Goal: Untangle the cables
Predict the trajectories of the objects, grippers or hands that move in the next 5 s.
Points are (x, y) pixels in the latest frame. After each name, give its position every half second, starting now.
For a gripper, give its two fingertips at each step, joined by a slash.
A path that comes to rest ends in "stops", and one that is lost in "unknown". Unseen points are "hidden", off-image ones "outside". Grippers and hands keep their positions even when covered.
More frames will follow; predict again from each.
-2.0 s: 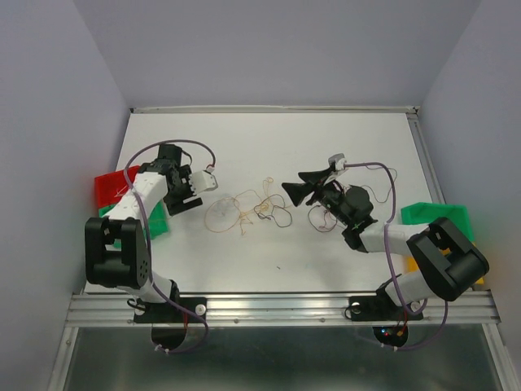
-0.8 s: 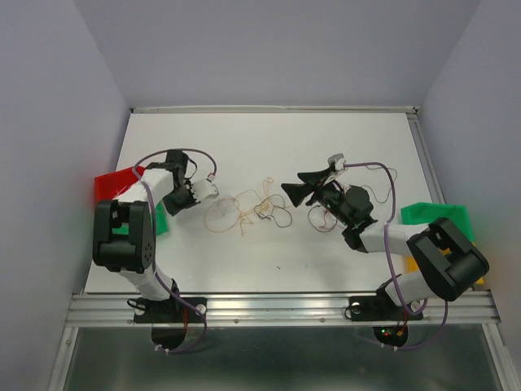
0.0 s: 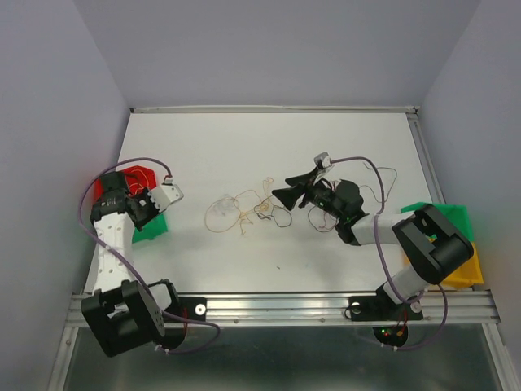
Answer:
red bin: (127, 187) (132, 189) (137, 194) stops
green bin: (133, 222) (129, 226) (124, 229) stops
robot's left gripper: (150, 216)/(150, 216) (132, 232)/(132, 232) (124, 232)/(125, 233) (115, 216)/(124, 229) (115, 220)/(126, 235) (122, 231)/(122, 231) (120, 214)/(129, 223) (166, 172)/(183, 197) (218, 178)/(229, 200) (223, 194)/(231, 208) (218, 191)/(228, 206)
robot's right gripper: (272, 191)/(283, 181) (268, 191)/(279, 180) (261, 190)/(270, 179) (260, 191)/(269, 180) (260, 191)/(269, 180) (260, 191)/(269, 180) (259, 191)/(268, 181) (252, 199)/(264, 188) (256, 192)/(272, 181) (269, 189)/(286, 180) (269, 190)/(287, 180)

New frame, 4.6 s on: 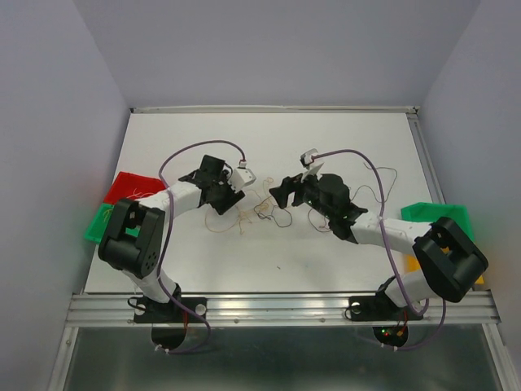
white cable: (225, 206) (225, 206) hidden hidden (227, 204) (201, 184) (165, 170) (136, 176) (135, 183) (137, 194) (135, 195)
robot's left gripper: (222, 196)/(230, 208) (220, 189)/(230, 204) (222, 206)/(230, 219) (224, 205)/(225, 205) (231, 204)/(231, 204) (213, 184)/(213, 184) (150, 156)/(150, 156) (136, 172)/(136, 172) (129, 180)/(129, 180) (126, 189)/(137, 194) (168, 166)/(185, 182)
robot's right gripper: (270, 188)/(288, 179) (269, 192)/(287, 182) (268, 194)/(286, 185) (268, 194)/(285, 185) (264, 195)/(282, 185) (246, 195)/(258, 186) (256, 189)/(260, 187) (258, 190)/(265, 186) (256, 186)/(263, 182) (256, 186)/(263, 182) (259, 188)/(268, 183)

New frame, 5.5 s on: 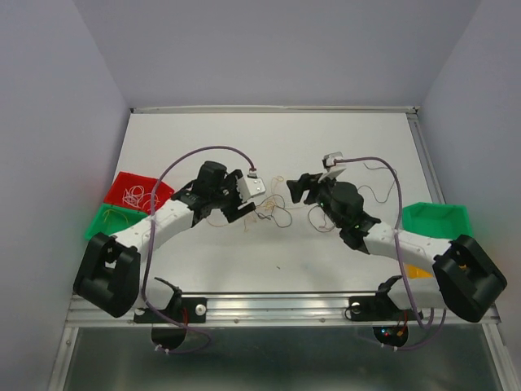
long orange cable: (244, 204) (244, 203) (217, 182) (165, 175) (139, 193) (145, 197) (146, 203) (144, 211) (141, 216) (141, 217) (137, 219)
short orange cable: (253, 209) (253, 209) (253, 209) (253, 209) (253, 209) (253, 209) (251, 213) (248, 221) (244, 226) (242, 229) (239, 226)
robot's left gripper: (239, 190)/(247, 211) (260, 199)/(261, 199) (221, 164)/(221, 164) (146, 160)/(146, 160) (144, 182)/(144, 182) (153, 174)/(153, 174) (123, 192)/(123, 192) (121, 199)/(121, 199) (118, 194)/(118, 194) (118, 205)/(118, 205) (86, 200)/(86, 200)
robot's right gripper: (288, 180)/(306, 175) (295, 178)/(315, 174) (293, 182)/(312, 178) (281, 193)/(298, 186) (272, 197)/(287, 188) (262, 198)/(277, 187) (249, 196)/(264, 186) (235, 219)/(248, 205) (241, 214)/(241, 214) (242, 213)/(242, 213) (239, 210)/(239, 210)

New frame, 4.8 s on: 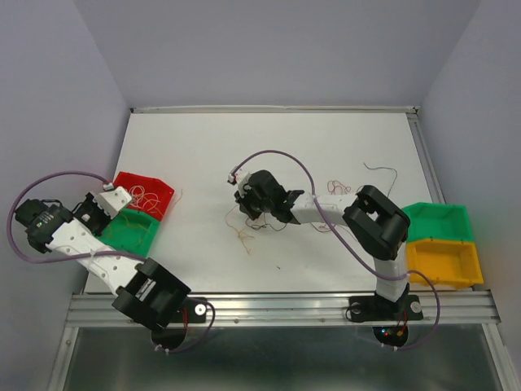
long orange cable: (142, 217) (133, 222) (133, 222) (139, 221) (139, 222) (138, 224) (143, 233) (138, 242) stops
short orange cable: (241, 228) (236, 224) (234, 222) (236, 223) (236, 223) (236, 223) (236, 223) (236, 223) (233, 223) (224, 222) (219, 220)
robot's left gripper: (113, 206)/(113, 206) (88, 209)/(88, 209) (99, 220)/(99, 220) (97, 218)/(97, 218) (106, 212)/(106, 212) (117, 207)/(117, 207) (121, 227)/(121, 227) (126, 226)/(132, 231) (110, 195)/(127, 209) (110, 177)/(136, 193) (152, 172)/(170, 196)
robot's right gripper: (239, 211)/(239, 211) (236, 205)/(236, 205) (235, 203)/(235, 203) (236, 203)/(236, 203) (236, 203)/(236, 203) (236, 203)/(236, 203) (236, 203)/(236, 203) (236, 203)/(236, 203) (233, 204)/(233, 204) (186, 191)/(186, 191) (187, 191)/(187, 191)

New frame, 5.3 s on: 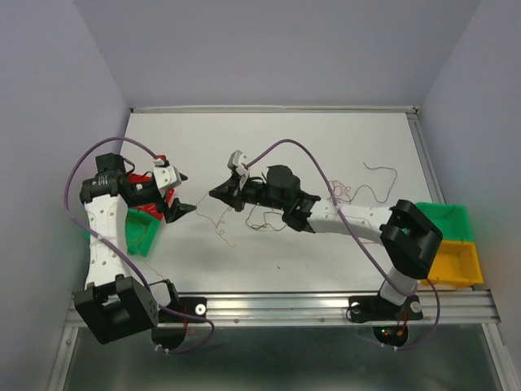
short orange cable: (217, 219) (217, 216) (214, 217) (212, 219) (212, 216) (210, 213) (181, 194) (149, 207) (133, 226) stops
robot's left gripper: (188, 178)/(197, 206) (207, 187)/(212, 215) (215, 191)/(219, 217) (215, 189)/(220, 214) (217, 193)/(220, 215) (219, 206)/(219, 206) (197, 196)/(197, 196) (126, 202)/(126, 202) (122, 222)/(122, 222) (125, 232)/(126, 233) (103, 206)/(114, 219)
robot's right gripper: (209, 193)/(209, 193) (217, 193)/(217, 193) (207, 191)/(207, 191) (202, 195)/(202, 195) (201, 198)/(201, 198) (203, 202)/(204, 193) (223, 205)/(232, 184) (235, 203)/(246, 183) stops

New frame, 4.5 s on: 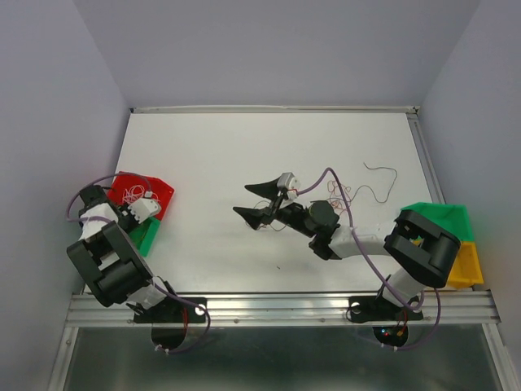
black cable: (267, 218) (267, 218) (267, 218) (267, 218) (274, 221) (294, 212) (355, 204) (403, 223) (420, 226) (423, 219) (424, 221)
robot's left gripper: (125, 232)/(126, 233) (103, 206)/(114, 219) (102, 194)/(123, 216) (181, 144)/(200, 166) (197, 121)/(221, 132) (217, 136)/(240, 150) (218, 136)/(241, 151) (222, 139)/(244, 154) (222, 140)/(244, 155) stops
robot's right gripper: (233, 206)/(244, 186) (231, 204)/(242, 185) (237, 198)/(256, 181) (254, 222)/(273, 205) (264, 216)/(266, 214) (305, 186)/(305, 186) (387, 180)/(387, 180) (434, 221)/(434, 221) (447, 220)/(447, 220) (445, 208)/(445, 208) (446, 211)/(443, 229)

